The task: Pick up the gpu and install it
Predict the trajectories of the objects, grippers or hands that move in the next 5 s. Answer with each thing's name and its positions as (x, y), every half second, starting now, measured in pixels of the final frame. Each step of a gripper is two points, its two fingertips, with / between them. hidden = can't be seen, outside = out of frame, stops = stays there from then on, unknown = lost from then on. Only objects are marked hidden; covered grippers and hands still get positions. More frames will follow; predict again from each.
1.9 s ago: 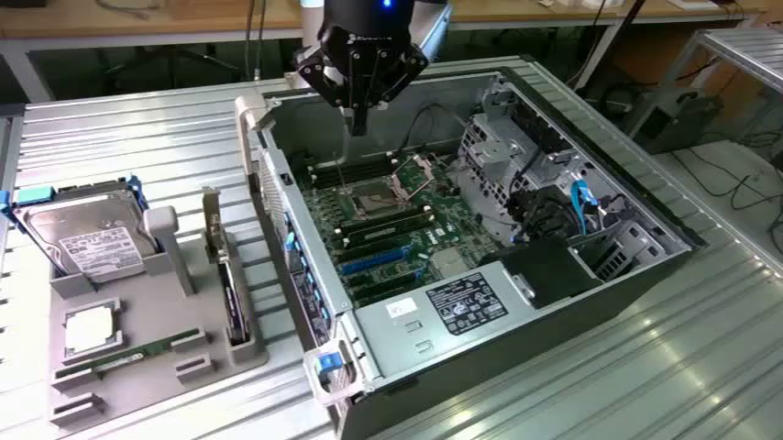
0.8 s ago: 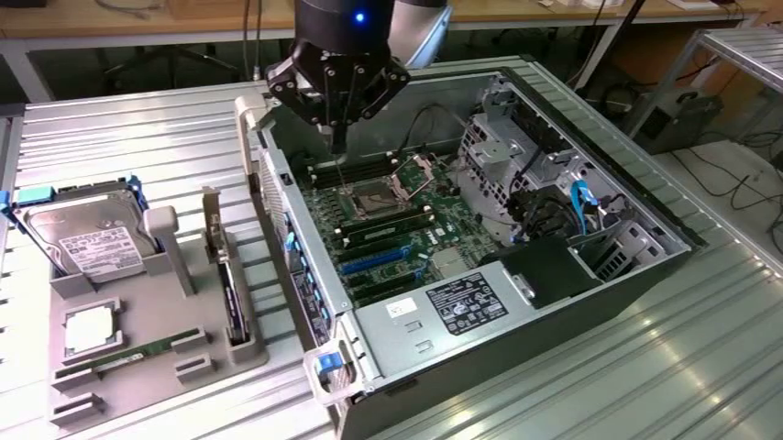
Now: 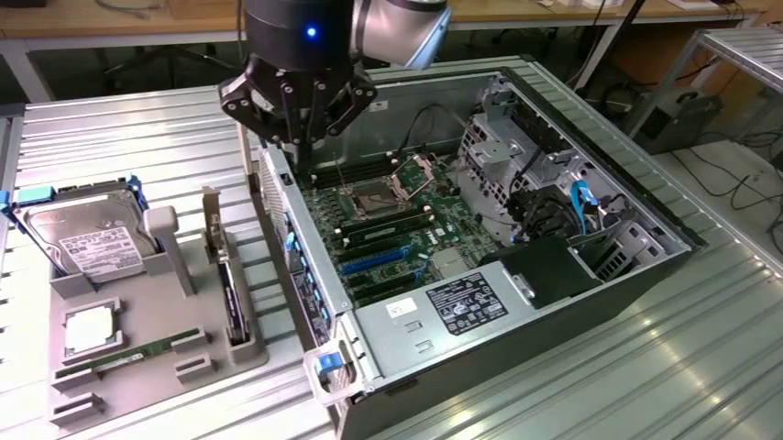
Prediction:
gripper: (306, 165)/(305, 165) (286, 174)/(285, 175) (263, 184)/(263, 184) (233, 198)/(232, 198) (221, 205)/(220, 205) (220, 205)/(220, 205) (220, 205)/(220, 205) (221, 205)/(219, 205) (235, 203)/(205, 208) (238, 206)/(201, 213) (236, 220)/(200, 227)

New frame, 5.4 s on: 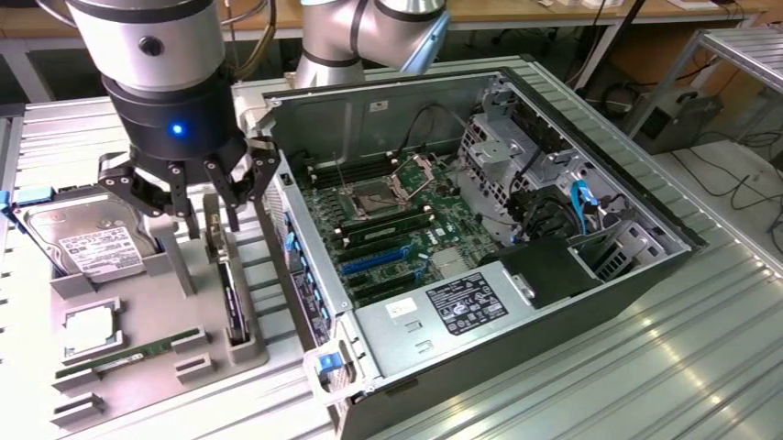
gripper: (234, 226)/(199, 233) (233, 234)/(199, 240) (234, 241)/(200, 247) (235, 248)/(202, 254) (237, 254)/(204, 261) (238, 258)/(205, 265) (239, 264)/(207, 271) (241, 270)/(209, 276) (242, 274)/(211, 281) stops

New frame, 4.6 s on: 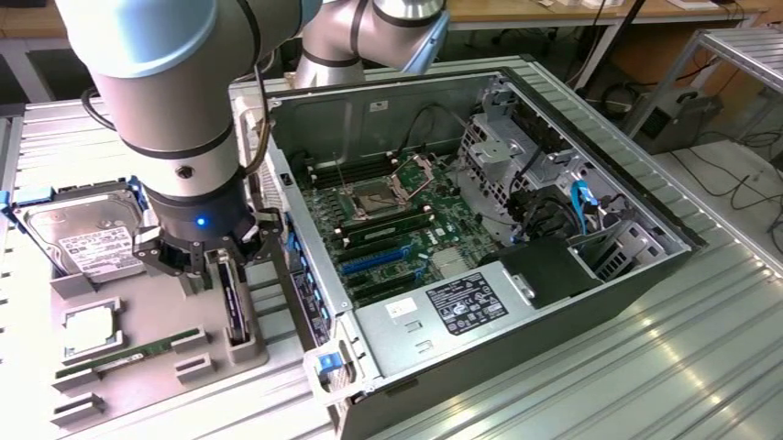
graphics card with black fan: (226, 280) (226, 280) (226, 280) (226, 280) (226, 280) (225, 281) (225, 280) (225, 278) (224, 276) (223, 273) (220, 265)
gripper: (243, 278)/(212, 285) (243, 278)/(212, 285) (242, 278)/(212, 284) (242, 278)/(212, 285) (238, 280)/(217, 284) (235, 280)/(219, 283) (235, 278)/(219, 282) (234, 278)/(219, 282) (233, 275)/(218, 280) (232, 270)/(216, 274) (229, 260)/(213, 264)

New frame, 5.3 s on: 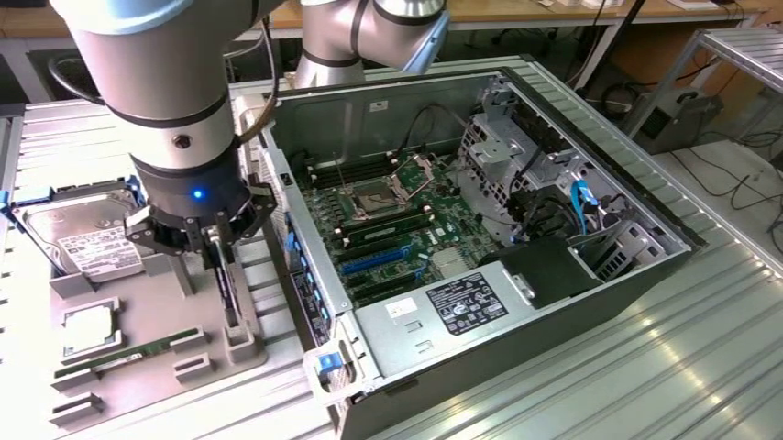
graphics card with black fan: (219, 260) (216, 247) (213, 233) (212, 217) (212, 202) (222, 183) (243, 165) (283, 151) (313, 146) (341, 143) (363, 143)
gripper: (228, 254)/(212, 259) (225, 244)/(209, 248) (222, 231)/(204, 236) (218, 215)/(200, 219) (220, 198)/(201, 202) (229, 180)/(209, 184) (242, 162)/(222, 167) (274, 139)/(254, 143) (315, 129)/(296, 132) (343, 124)/(324, 128) (370, 123)/(352, 126)

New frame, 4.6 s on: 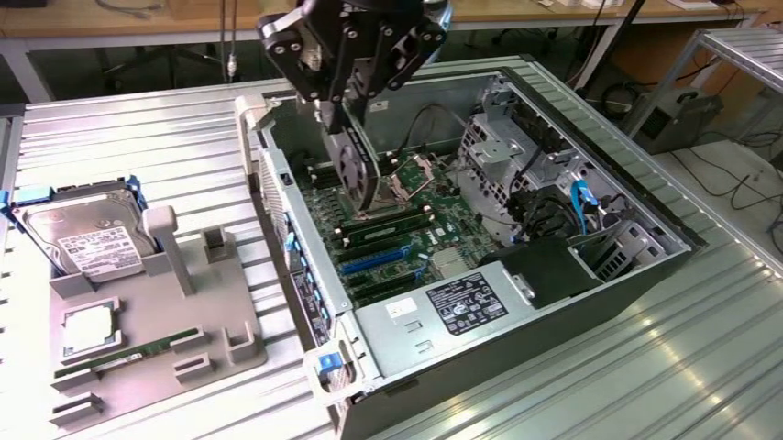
graphics card with black fan: (346, 143) (367, 142) (388, 142) (408, 142) (423, 142) (436, 143) stops
gripper: (347, 124)/(329, 127) (374, 124)/(357, 127) (395, 126)/(379, 129) (416, 128)/(401, 131) (435, 129)/(421, 132) (448, 133)/(435, 135) (448, 134)/(435, 136) (448, 134)/(435, 136) (448, 134)/(435, 136) (446, 135)/(434, 138) (442, 136)/(431, 141)

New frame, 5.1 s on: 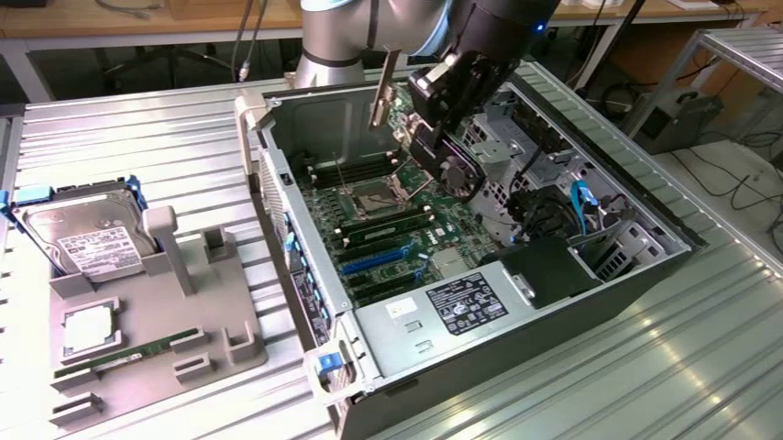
graphics card with black fan: (429, 144) (426, 146) (422, 148) (418, 150) (415, 153) (413, 157) (412, 161) (411, 164) (409, 168) stops
gripper: (442, 136)/(431, 141) (439, 138)/(429, 144) (437, 140)/(428, 147) (434, 144)/(427, 151) (432, 147)/(426, 155) (430, 150)/(425, 159) (428, 154)/(425, 163) (426, 157)/(425, 167) (425, 160)/(425, 170) stops

